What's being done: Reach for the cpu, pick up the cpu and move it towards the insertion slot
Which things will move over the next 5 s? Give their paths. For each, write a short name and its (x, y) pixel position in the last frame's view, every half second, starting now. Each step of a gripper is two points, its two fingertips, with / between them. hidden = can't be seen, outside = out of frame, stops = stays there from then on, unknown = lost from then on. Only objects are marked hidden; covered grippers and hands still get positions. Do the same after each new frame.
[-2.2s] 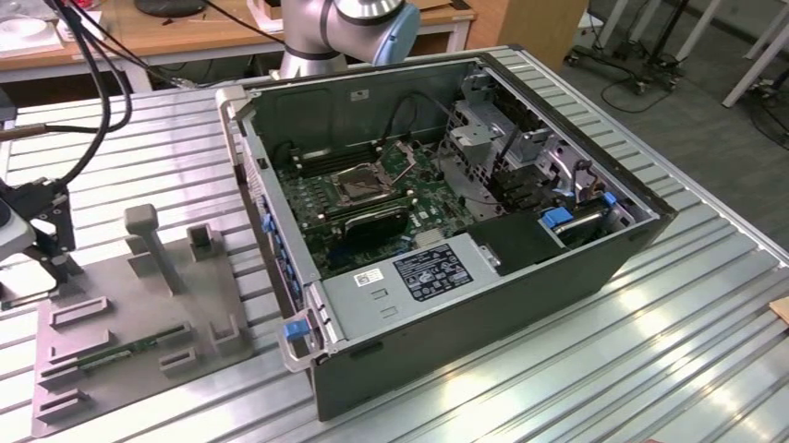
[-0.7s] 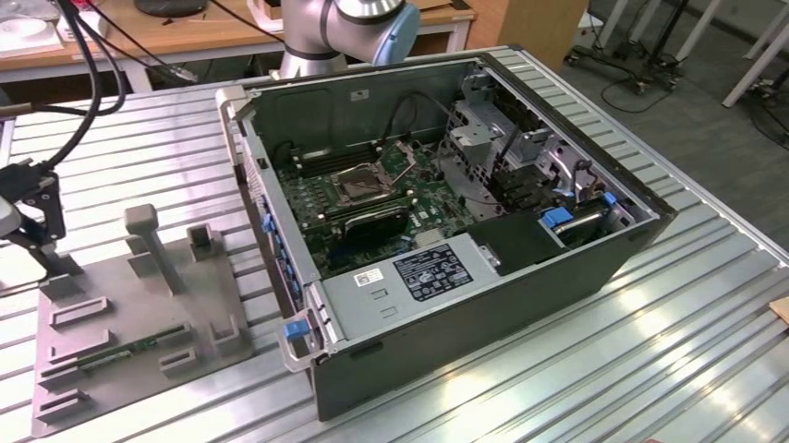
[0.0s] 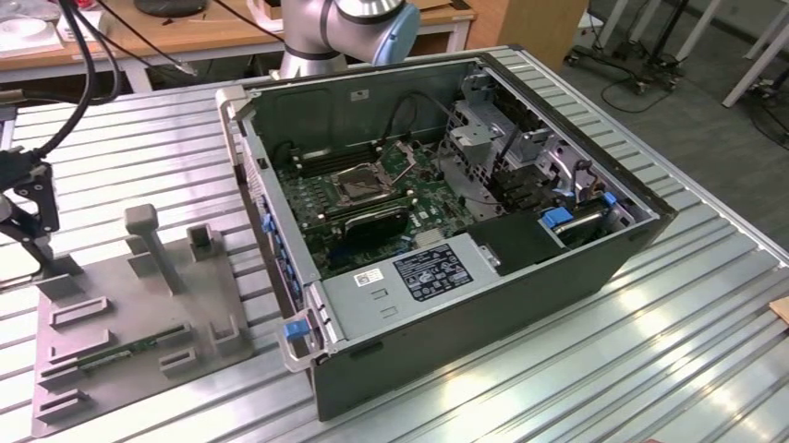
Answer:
square silver CPU: (9, 263) (8, 261) (7, 259) (6, 257) (5, 256) (3, 252) stops
black two-finger gripper: (0, 281)/(46, 263) (0, 278)/(44, 261) (0, 276)/(43, 259) (0, 275)/(42, 257) (0, 273)/(41, 256) (0, 270)/(38, 253) (0, 269)/(36, 251) stops

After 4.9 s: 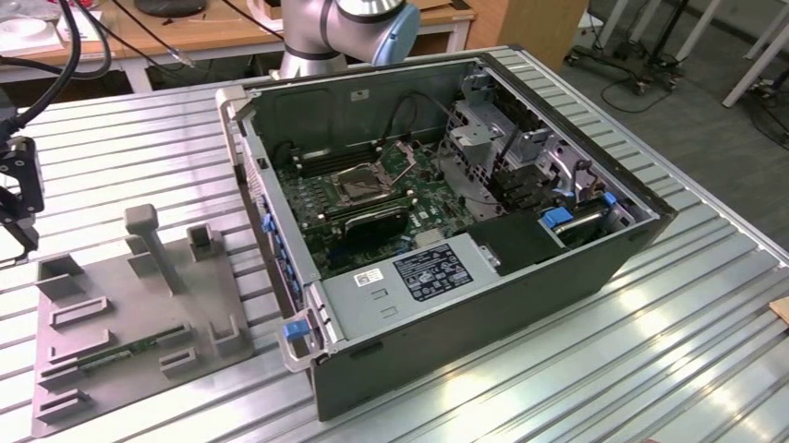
square silver CPU: (1, 247) (1, 246) (1, 244) (1, 243) (1, 241) (1, 240) (4, 239) (8, 237) (16, 235) (25, 233) (33, 231)
black two-finger gripper: (0, 265)/(32, 247) (0, 264)/(34, 247) (0, 262)/(35, 245) (0, 260)/(33, 243) (0, 258)/(31, 241) (0, 257)/(32, 240) (0, 255)/(38, 238) (0, 253)/(45, 236) (2, 251)/(53, 234) (4, 249)/(61, 232) (6, 247)/(69, 230)

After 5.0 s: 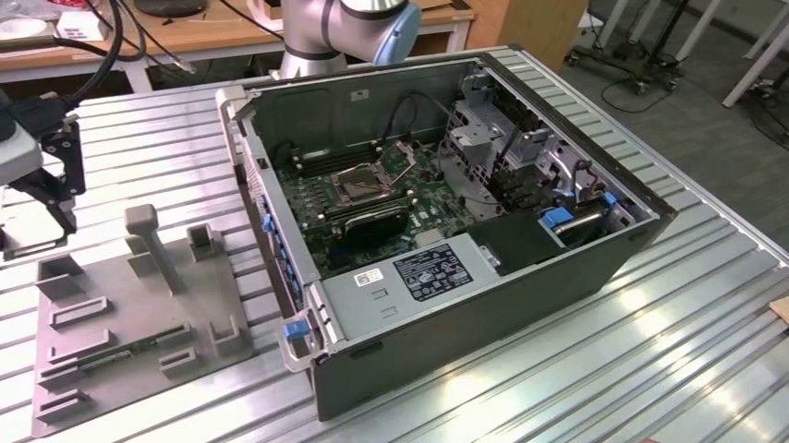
square silver CPU: (33, 231) (33, 231) (33, 231) (33, 231) (33, 231) (32, 229) (31, 227) (30, 225) (33, 223) (49, 219) (65, 216)
black two-finger gripper: (6, 247)/(69, 230) (6, 247)/(69, 230) (6, 247)/(69, 229) (6, 247)/(69, 229) (6, 247)/(69, 228) (5, 245)/(68, 227) (4, 244)/(68, 226) (3, 242)/(67, 225) (6, 240)/(70, 223) (21, 237)/(85, 219) (37, 233)/(100, 216)

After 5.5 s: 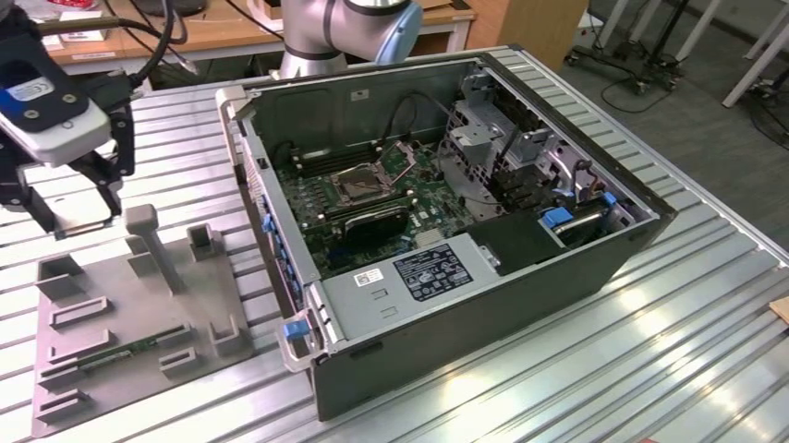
square silver CPU: (81, 212) (92, 210) (95, 209) (95, 209) (94, 208) (93, 206) (94, 205) (99, 204) (103, 203) (107, 203) (110, 202)
black two-finger gripper: (53, 229)/(116, 212) (64, 226)/(127, 210) (67, 225)/(129, 209) (67, 225)/(129, 208) (65, 224)/(128, 207) (63, 222)/(127, 206) (65, 221)/(128, 205) (69, 220)/(132, 204) (74, 219)/(137, 203) (78, 219)/(140, 203) (81, 218)/(143, 202)

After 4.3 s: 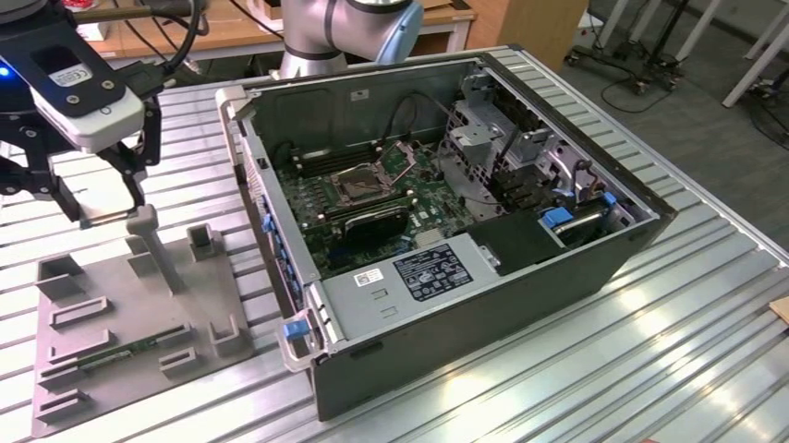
square silver CPU: (106, 203) (109, 202) (112, 201) (115, 200) (117, 199) (119, 199) (120, 199) stops
black two-finger gripper: (76, 219)/(139, 203) (79, 218)/(142, 202) (82, 217)/(145, 201) (85, 216)/(148, 200) (88, 215)/(151, 199) (90, 215)/(152, 199) (91, 215)/(153, 199) stops

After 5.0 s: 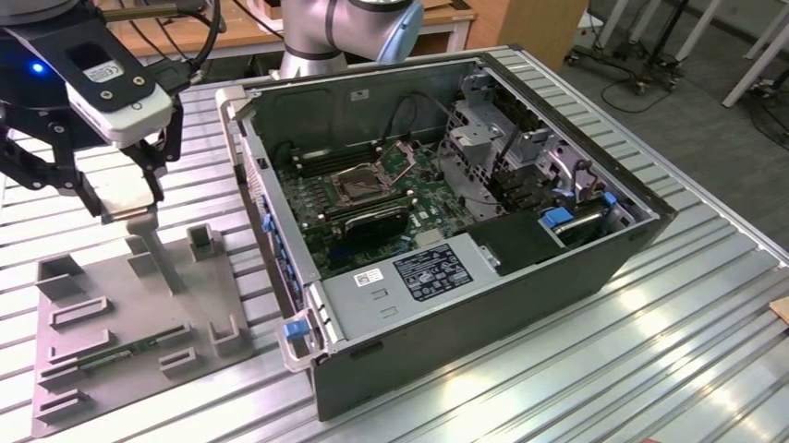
square silver CPU: (126, 198) (127, 198) (129, 197) (130, 196) (131, 196) (132, 196) (132, 196) (133, 195) (134, 195) (141, 193) (147, 191)
black two-finger gripper: (97, 214)/(159, 198) (99, 214)/(160, 198) (100, 213)/(162, 198) (102, 212)/(163, 197) (103, 212)/(165, 197) (104, 212)/(165, 197) (104, 212)/(165, 197) (104, 211)/(166, 197) (106, 211)/(167, 196) (112, 209)/(174, 194) (118, 207)/(179, 192)

